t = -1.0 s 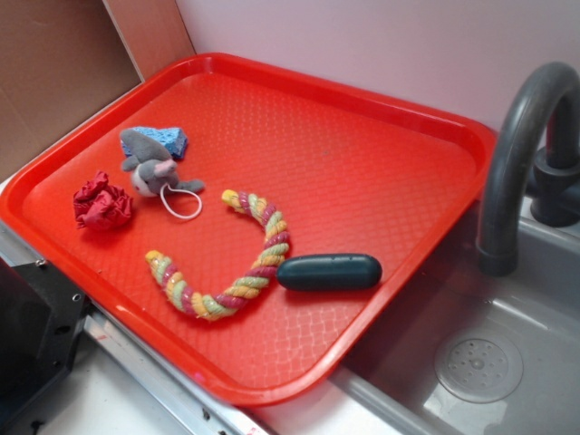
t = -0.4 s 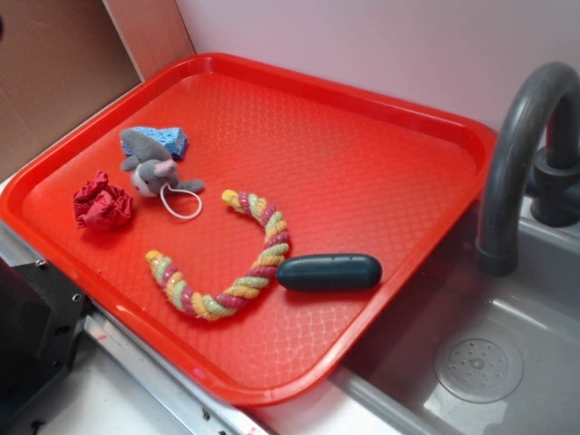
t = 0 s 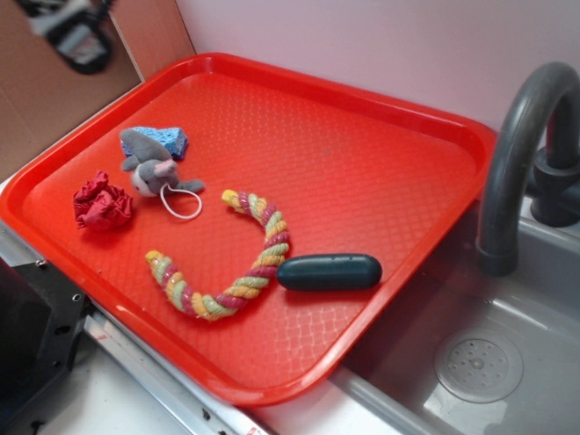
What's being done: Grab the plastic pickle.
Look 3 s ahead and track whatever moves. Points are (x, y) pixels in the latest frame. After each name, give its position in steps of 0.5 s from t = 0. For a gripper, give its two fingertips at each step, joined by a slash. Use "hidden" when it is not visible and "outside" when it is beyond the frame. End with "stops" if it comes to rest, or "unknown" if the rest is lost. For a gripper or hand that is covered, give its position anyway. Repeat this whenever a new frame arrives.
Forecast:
dark green plastic pickle: (330, 272) (330, 272) (330, 272) (330, 272) (330, 272) (328, 279) (264, 205)
robot's right gripper: outside/(108, 37) (260, 80)/(257, 142) (315, 184)/(308, 255) (321, 233)/(314, 301) (321, 241)/(309, 306) (332, 284)/(322, 331) (272, 217)/(277, 264)

